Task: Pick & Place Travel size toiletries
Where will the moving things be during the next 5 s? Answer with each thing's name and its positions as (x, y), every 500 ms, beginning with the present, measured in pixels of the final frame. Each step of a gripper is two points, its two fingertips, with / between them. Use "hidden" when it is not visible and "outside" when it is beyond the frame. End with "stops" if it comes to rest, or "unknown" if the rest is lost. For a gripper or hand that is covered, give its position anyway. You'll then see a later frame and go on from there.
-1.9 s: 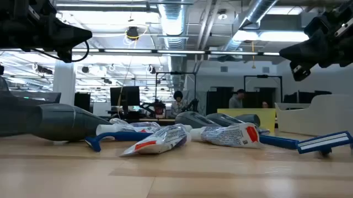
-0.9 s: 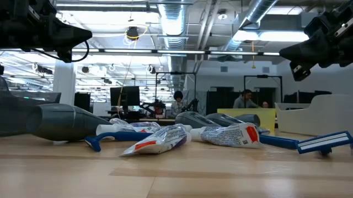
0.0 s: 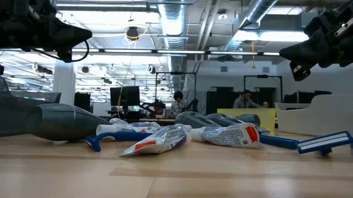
gray travel bottle: (245, 121) (245, 121) (245, 121) (245, 121) (245, 121) (245, 121) (245, 121) (247, 121) (245, 117) (260, 74) (297, 86)
robot's left gripper: (92, 34)/(91, 34) (90, 19)/(90, 19) (90, 18)/(89, 18) (90, 20)/(90, 19) stops
robot's right gripper: (279, 55)/(279, 55) (279, 55)/(279, 55) (278, 40)/(278, 40) (273, 20)/(273, 20) (251, 39)/(251, 39) (237, 92)/(241, 93) (235, 125)/(243, 122) (240, 133)/(244, 131) (238, 125)/(241, 124) (248, 73)/(255, 76) (299, 86)/(310, 84)

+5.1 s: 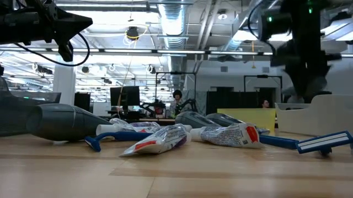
gray travel bottle: (227, 123) (227, 123) (227, 123) (227, 123) (227, 123) (227, 123) (227, 123) (227, 123) (229, 121) (233, 116) (248, 100)
robot's right gripper: (301, 96)/(312, 94) (294, 118)/(308, 117) (294, 121)/(309, 121) (298, 134)/(313, 131) (290, 120)/(309, 120) (245, 73)/(257, 80) (214, 94)/(221, 98) (208, 108)/(215, 111) (211, 129)/(218, 129) (214, 128)/(219, 128) (211, 90)/(216, 93)

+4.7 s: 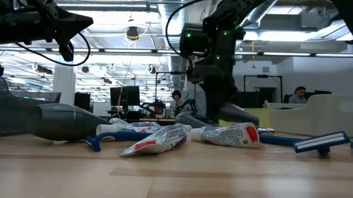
gray travel bottle: (235, 114) (257, 90) (275, 70) hidden hidden hidden hidden hidden hidden hidden hidden
robot's right gripper: (211, 116)/(216, 118) (224, 73)/(231, 75) (270, 74)/(278, 73) (290, 92)/(292, 92) (223, 76)/(232, 81) (185, 90)/(201, 96) (184, 99)/(203, 105) (182, 101)/(201, 107) (173, 123)/(193, 130) (177, 126)/(191, 130) (178, 111)/(191, 116)

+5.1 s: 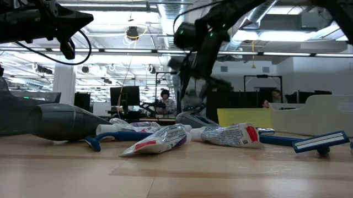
gray travel bottle: (192, 101) (255, 83) (310, 90) hidden hidden hidden hidden hidden hidden hidden hidden
gray travel bottle: (197, 123) (197, 123) (197, 123) (197, 123) (197, 123) (197, 123) (197, 123) (197, 123) (197, 123) (199, 123) (205, 123)
robot's right gripper: (182, 100)/(194, 105) (240, 78)/(252, 81) (289, 95)/(302, 94) (296, 110)/(310, 108) (298, 121)/(311, 117) (284, 110)/(298, 107) (234, 69)/(247, 72) (184, 59)/(196, 66) (173, 84)/(196, 92) (170, 100)/(194, 107) (177, 120)/(198, 125)

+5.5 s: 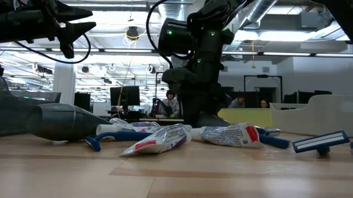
gray travel bottle: (211, 123) (199, 120) (188, 119) (184, 122) (184, 120) (184, 115) (200, 96) (251, 75) (303, 86) (322, 95) (327, 96)
robot's right gripper: (189, 130)/(199, 132) (175, 104)/(184, 108) (181, 88)/(182, 88) (181, 82)/(178, 87) (186, 130)/(181, 130) (184, 132)/(182, 132) (187, 90)/(188, 94) (252, 82)/(254, 84) (309, 96)/(303, 94) (331, 105)/(322, 103) (340, 109)/(328, 107)

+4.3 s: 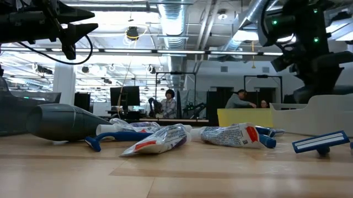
gray travel bottle: (320, 95) (325, 96) (330, 97) hidden hidden hidden hidden hidden hidden hidden hidden
gray travel bottle: (68, 123) (68, 123) (68, 123) (68, 123) (68, 123) (68, 123) (68, 123) (66, 123) (58, 123) (51, 123) (68, 103)
robot's left gripper: (98, 24)/(95, 15) (98, 24)/(95, 15) (98, 24)/(95, 15) (98, 24)/(95, 14) (109, 23)/(104, 10) (107, 74)/(106, 60) (108, 113)/(114, 105) (97, 117)/(104, 106) (90, 129)/(97, 118) (68, 152)/(73, 147) (68, 152)/(71, 148)
robot's right gripper: (323, 102)/(315, 100) (340, 109)/(328, 107) (340, 109)/(329, 107) (329, 101)/(315, 100) (263, 43)/(264, 50) (262, 31)/(261, 39) (268, 26)/(261, 35) (267, 26)/(260, 35) (265, 24)/(258, 34) stops

